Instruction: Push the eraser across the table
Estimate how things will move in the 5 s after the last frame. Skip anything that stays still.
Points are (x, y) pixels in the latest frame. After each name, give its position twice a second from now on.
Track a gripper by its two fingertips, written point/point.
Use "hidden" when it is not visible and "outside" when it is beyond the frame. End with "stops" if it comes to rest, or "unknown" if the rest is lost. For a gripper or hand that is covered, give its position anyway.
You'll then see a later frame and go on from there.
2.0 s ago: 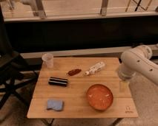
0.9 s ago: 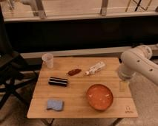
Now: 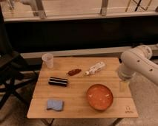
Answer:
robot's right gripper: (121, 91)/(117, 74) (121, 91)/(116, 73) (111, 88)/(106, 71) (108, 86)/(102, 70) (100, 85)/(93, 69) (95, 86)/(89, 70) (94, 85)/(87, 70) (91, 86)/(84, 71) (90, 86)/(83, 71) (89, 86)/(81, 72) (88, 86)/(80, 72)

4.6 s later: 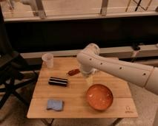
robot's right gripper: (89, 86)/(81, 72) (88, 86)/(80, 72) (88, 87)/(79, 73) (87, 87)/(79, 73) (87, 87)/(78, 74) (86, 88)/(77, 74) (86, 88)/(77, 75) (85, 88)/(77, 75) (85, 88)/(76, 76) (83, 87)/(77, 78) (81, 84)/(79, 82)

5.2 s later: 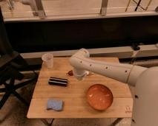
robot's right gripper: (79, 83)/(79, 82) (77, 84)/(77, 83) (75, 84)/(75, 84) (74, 86)/(73, 85) (72, 87)/(71, 87) (68, 88)/(68, 88) (63, 89)/(63, 89) (62, 89)/(62, 89) (63, 90)/(62, 89) (63, 90)/(62, 89) (61, 90)/(61, 89)

